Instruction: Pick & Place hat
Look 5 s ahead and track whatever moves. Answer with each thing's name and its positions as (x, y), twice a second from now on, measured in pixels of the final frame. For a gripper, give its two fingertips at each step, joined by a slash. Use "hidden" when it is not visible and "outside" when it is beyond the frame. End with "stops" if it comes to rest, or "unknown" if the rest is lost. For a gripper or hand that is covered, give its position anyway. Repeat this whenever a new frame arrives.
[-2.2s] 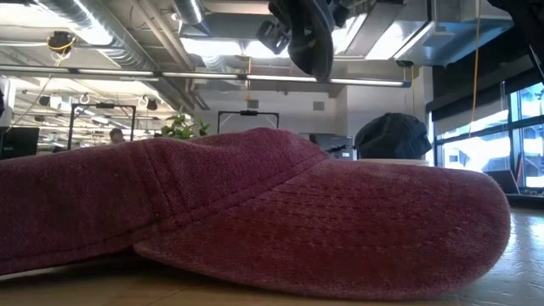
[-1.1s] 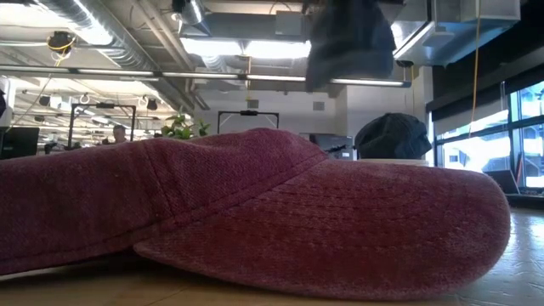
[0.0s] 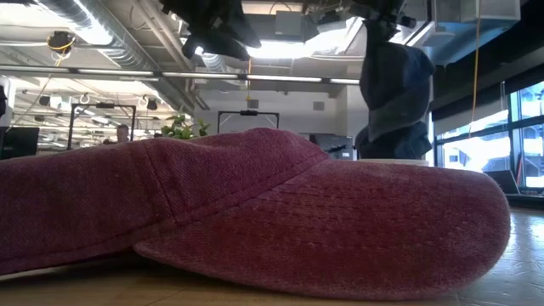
dark navy baseball cap: (396, 88) (386, 101) (383, 125) (383, 134) (387, 136) stops
robot's left gripper: (250, 56)/(259, 47) (249, 57)/(258, 50) (249, 58)/(258, 50) (249, 59)/(258, 51) (250, 60)/(259, 52) (235, 77)/(243, 65) (211, 64)/(219, 45) (159, 117)/(169, 97) (162, 168)/(178, 155) (142, 224)/(162, 218) (144, 223)/(153, 222)
robot's right gripper: (366, 55)/(367, 56) (363, 69)/(365, 69) (361, 100)/(362, 100) (369, 115)/(371, 115) (365, 108)/(374, 104) (316, 66)/(323, 69) (306, 56)/(312, 59) (301, 41)/(307, 49) (303, 35)/(310, 44) stops

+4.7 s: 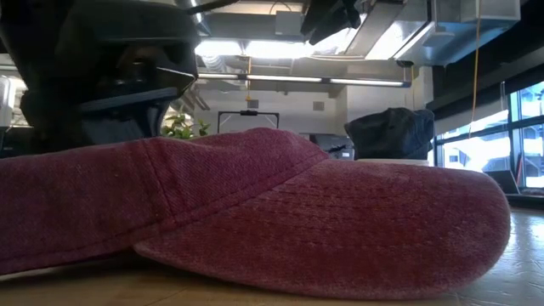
maroon baseball cap: (251, 212) (253, 210) (291, 182) (301, 83) (286, 79) (281, 117) (279, 133) (272, 129) (276, 131) (274, 138) (269, 149)
robot's left gripper: (145, 221)/(162, 216) (151, 223)/(154, 223) (219, 125)/(222, 123) (294, 9)/(295, 7) (285, 27)/(286, 26) (284, 72)/(285, 72) (278, 98)/(279, 98) (277, 92)/(277, 92) (281, 98)/(282, 99) (284, 99)/(285, 101) (275, 93)/(279, 97)
robot's right gripper: (303, 35)/(310, 44) (311, 41)/(317, 49) (330, 10)/(335, 21) outside outside outside/(398, 0) outside/(394, 4) outside/(391, 7) stops

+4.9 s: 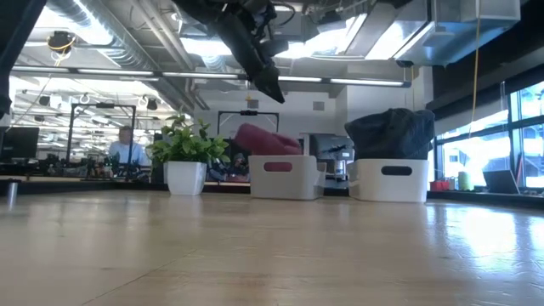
robot's left gripper: (279, 97)/(282, 101) (260, 101)/(259, 95) (263, 47)/(258, 28) outside (174, 19)/outside (153, 20)/outside (139, 10)/outside (149, 40)/(141, 24) (153, 59)/(146, 44) (153, 63)/(146, 50) (153, 63)/(146, 50)
robot's right gripper: outside/(392, 8) (390, 2)/(397, 12) (381, 39)/(387, 48) (425, 37)/(405, 58) (424, 37)/(404, 61) (445, 23)/(423, 48) (457, 17)/(434, 41) (451, 22)/(431, 44) (443, 34)/(427, 54) (441, 64)/(425, 79) (441, 64)/(425, 79)

